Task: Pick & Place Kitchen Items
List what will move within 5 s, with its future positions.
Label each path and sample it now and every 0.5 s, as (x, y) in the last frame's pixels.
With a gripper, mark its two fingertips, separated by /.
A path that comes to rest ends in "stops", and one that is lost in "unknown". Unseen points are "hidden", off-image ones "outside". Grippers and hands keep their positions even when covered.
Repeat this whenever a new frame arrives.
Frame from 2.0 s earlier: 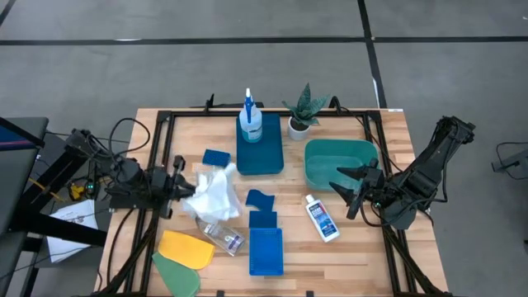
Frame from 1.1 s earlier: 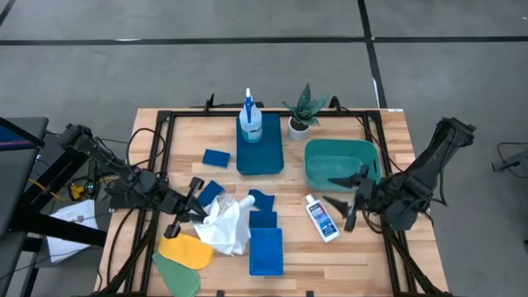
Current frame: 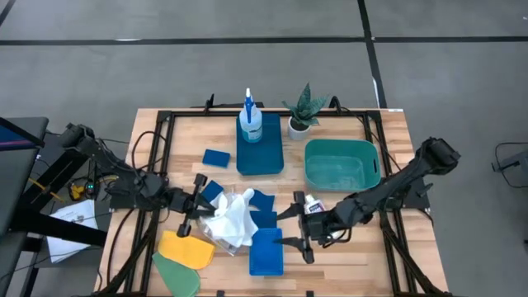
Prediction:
white cloth: (230, 219) (242, 221) (254, 223) (265, 225) (266, 225) (262, 224) (262, 226) (263, 229) (264, 233) stops
robot's left gripper: (221, 214)/(221, 214) (241, 217)/(241, 217) (255, 221)/(255, 221) (257, 227)/(257, 227) (259, 227)/(259, 227) (255, 232)/(255, 232) (256, 231)/(256, 231) (256, 231)/(256, 231) (259, 222)/(259, 223) (261, 222)/(257, 238) (262, 219)/(257, 240)
robot's right gripper: (271, 240)/(269, 221) (268, 244)/(267, 224) (271, 251)/(269, 224) (263, 237)/(262, 209) (261, 237)/(260, 208) (259, 234)/(257, 207) (259, 230)/(258, 219) (260, 231)/(260, 230) stops

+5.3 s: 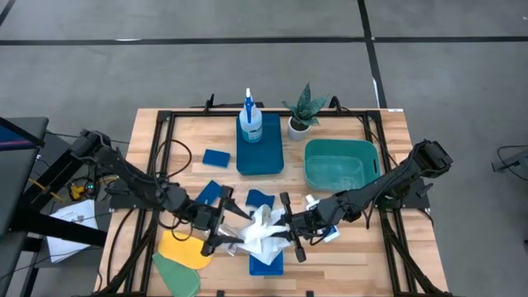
white cloth: (264, 234) (264, 235) (264, 235) (264, 235) (267, 231) (270, 229) (295, 202) (323, 176) (330, 170) (337, 181) (341, 179)
robot's left gripper: (252, 220)/(246, 241) (247, 214)/(241, 236) (233, 209)/(228, 229) (227, 198)/(225, 213) (216, 180)/(216, 188) (213, 184)/(212, 191) stops
robot's right gripper: (261, 233)/(261, 232) (261, 233)/(261, 232) (261, 235)/(261, 234) (261, 235)/(261, 234) (262, 233)/(262, 232) (268, 229)/(268, 229) (292, 198)/(292, 198) (329, 168)/(329, 168) (333, 162)/(333, 162) (341, 175)/(341, 175) (341, 175)/(341, 175)

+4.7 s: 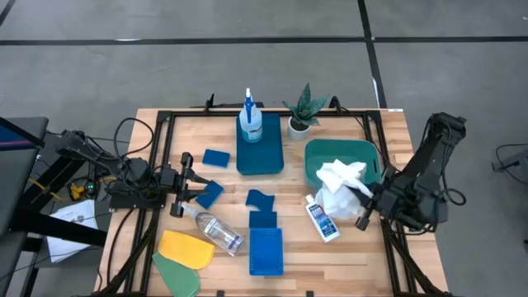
white cloth: (342, 188) (341, 173) (336, 164) (336, 157) (335, 161) (341, 163) (347, 166) (340, 168) (337, 169) stops
robot's right gripper: (345, 181)/(345, 181) (340, 174)/(340, 173) (337, 155)/(338, 154) (334, 154)/(335, 153) (335, 157)/(335, 157) (342, 162)/(342, 161) (344, 163)/(345, 163) (341, 168)/(341, 168) (334, 169)/(334, 168) (334, 168)/(334, 167) (330, 168)/(334, 160)

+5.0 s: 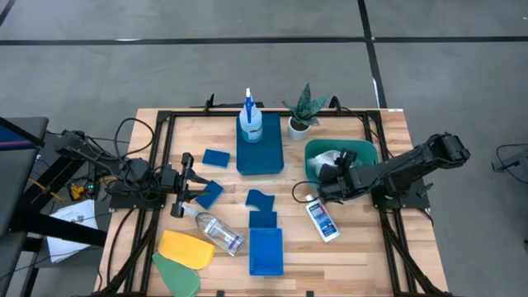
robot's left gripper: (213, 184)/(212, 191) (214, 184)/(213, 191) (214, 184)/(213, 191) (214, 184)/(212, 191) (214, 184)/(213, 191) (214, 195)/(212, 202) (221, 209)/(215, 226) (226, 214)/(219, 233) (209, 237)/(202, 251) (194, 254)/(192, 264) (193, 247)/(192, 259)
robot's right gripper: (330, 168)/(334, 160) (324, 171)/(330, 159) (325, 176)/(331, 166) (324, 184)/(329, 174) (319, 190)/(323, 180) (319, 189)/(323, 179) (317, 190)/(321, 180) (313, 194)/(316, 184) (315, 201)/(317, 191) stops

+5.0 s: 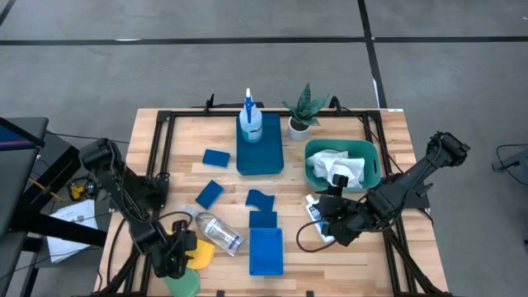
yellow cloth: (186, 249) (190, 249) (191, 250) (192, 251) (195, 254) (200, 259) (202, 262) (197, 251) (197, 262) (211, 268) (233, 255)
robot's left gripper: (193, 247)/(192, 259) (196, 246)/(195, 260) (196, 249)/(195, 258) (196, 252)/(195, 254) (198, 253)/(198, 253) (204, 258)/(204, 258) (205, 265)/(205, 265) (194, 256)/(194, 256) (184, 272)/(184, 272) (202, 278)/(202, 278) (223, 258)/(222, 258)
robot's right gripper: (312, 203)/(315, 193) (312, 203)/(315, 193) (312, 203)/(315, 193) (312, 203)/(315, 193) (312, 203)/(315, 193) (312, 203)/(315, 193) (312, 204)/(315, 193) (313, 205)/(315, 194) (311, 201)/(314, 190) (293, 204)/(296, 192) (288, 219)/(289, 206)

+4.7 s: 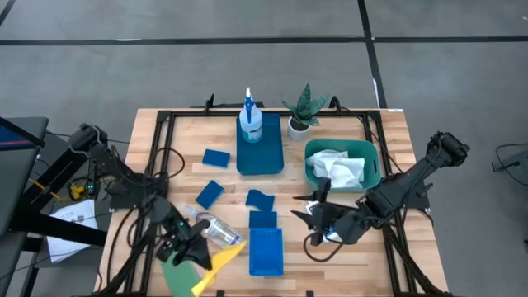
yellow cloth: (217, 267) (244, 248) (270, 231) (283, 220) (289, 209) (290, 211) (292, 218) (293, 220) stops
robot's left gripper: (210, 271)/(210, 271) (239, 245)/(239, 245) (272, 230)/(272, 230) (288, 216)/(288, 216) (290, 209)/(290, 209) (289, 211)/(289, 211) (290, 219)/(290, 219) (289, 226)/(289, 226) stops
robot's right gripper: (291, 210)/(293, 198) (287, 222)/(287, 209) (287, 222)/(287, 209) (287, 223)/(287, 210) (287, 223)/(287, 210) (288, 223)/(288, 210) (288, 223)/(288, 210) (288, 223)/(288, 210) (288, 225)/(287, 212) (288, 223)/(288, 217) (288, 224)/(288, 224)

